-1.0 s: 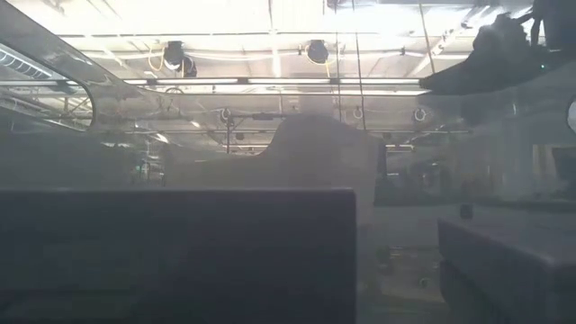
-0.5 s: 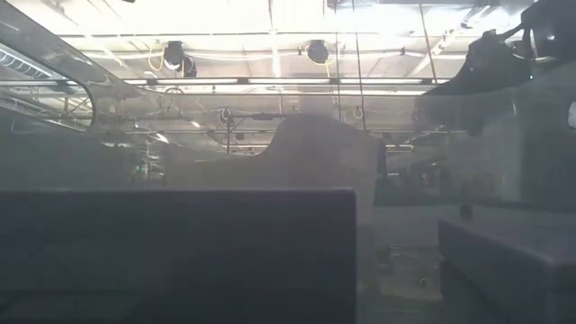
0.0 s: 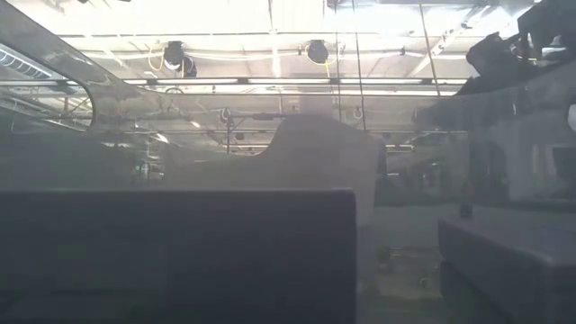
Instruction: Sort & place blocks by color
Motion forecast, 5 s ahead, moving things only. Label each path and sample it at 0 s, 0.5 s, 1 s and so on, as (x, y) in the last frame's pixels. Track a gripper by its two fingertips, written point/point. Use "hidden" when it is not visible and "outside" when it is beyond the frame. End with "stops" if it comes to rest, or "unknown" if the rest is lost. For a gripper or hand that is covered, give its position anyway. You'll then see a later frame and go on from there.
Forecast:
robot's left gripper: (135, 3)/outside (162, 13)/outside (178, 52)/(170, 25) (169, 93)/(161, 71) (163, 113)/(154, 94) (160, 122)/(151, 105) (165, 108)/(154, 90) (165, 97)/(153, 81) (165, 97)/(153, 81) (164, 71)/(155, 51) (157, 59)/(156, 40)
robot's right gripper: (418, 118)/(418, 122) (418, 118)/(418, 121) (418, 117)/(417, 120) (418, 117)/(417, 120) (418, 115)/(418, 118) (423, 83)/(422, 91) (426, 69)/(426, 79) (428, 63)/(428, 74) (441, 44)/(444, 57) (449, 53)/(458, 63) (463, 64)/(478, 70)

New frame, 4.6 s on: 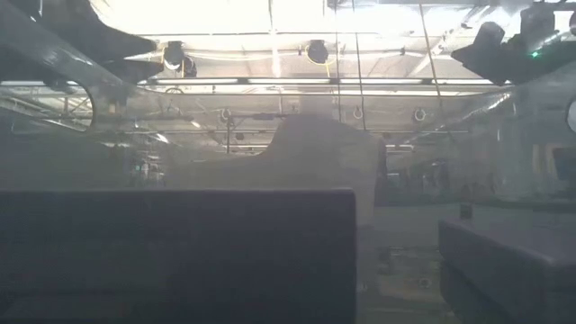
robot's left gripper: (164, 66)/(156, 45) (154, 60)/(155, 41) (120, 47)/(127, 31) stops
robot's right gripper: (451, 56)/(462, 65) (468, 66)/(483, 71) (497, 71)/(518, 73) (505, 72)/(527, 73) stops

